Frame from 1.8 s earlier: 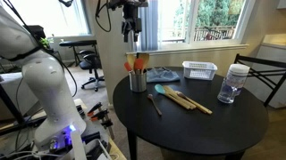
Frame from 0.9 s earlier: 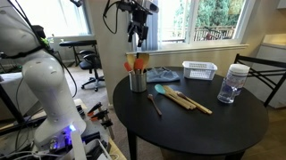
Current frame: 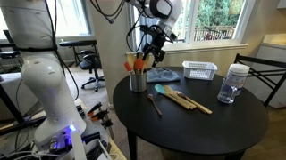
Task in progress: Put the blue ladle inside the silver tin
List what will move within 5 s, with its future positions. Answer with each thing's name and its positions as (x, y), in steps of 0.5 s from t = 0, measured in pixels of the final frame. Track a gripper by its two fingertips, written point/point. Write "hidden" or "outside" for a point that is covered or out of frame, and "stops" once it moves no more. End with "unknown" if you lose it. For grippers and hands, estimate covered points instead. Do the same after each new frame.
gripper: (153, 67)/(144, 61) (162, 73)/(151, 68) (166, 71)/(154, 69) (165, 67)/(153, 63) (165, 67)/(153, 64) (166, 70)/(154, 67) (177, 76)/(164, 76) (176, 76)/(165, 77) (169, 79)/(159, 80) (173, 83)/(164, 85) (173, 83)/(164, 85)

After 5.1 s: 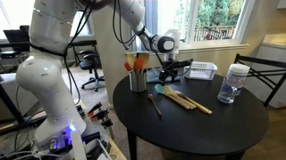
blue ladle with wooden handle: (170, 96) (170, 96) (170, 96) (171, 98) (171, 98) (170, 99) (170, 100) (170, 98) (170, 96) (169, 86) (165, 79)
gripper: (172, 83)/(163, 86) (169, 91)/(160, 92) (169, 92)/(160, 95) (170, 97)/(162, 99) (170, 98)/(163, 100) (169, 98)/(163, 101) (168, 99)/(165, 100) (168, 99)/(166, 100) (168, 97)/(166, 98) (169, 85)/(167, 86) (164, 79)/(162, 80)

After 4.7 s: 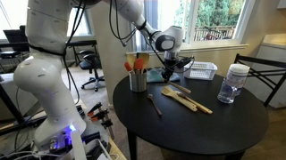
blue ladle with wooden handle: (168, 82) (164, 77) (160, 71) (156, 66) (149, 57) (143, 49) (141, 50) (139, 56) (139, 61) (139, 67) (139, 68)
gripper: (167, 82)/(166, 83) (163, 78)/(161, 79) (160, 75)/(157, 75) (157, 66)/(155, 66) (148, 55)/(146, 55) (144, 50)/(142, 49) (142, 50)/(140, 50) (139, 55)/(137, 54) (140, 58)/(138, 58) (142, 58)/(136, 59) (145, 58)/(135, 59)

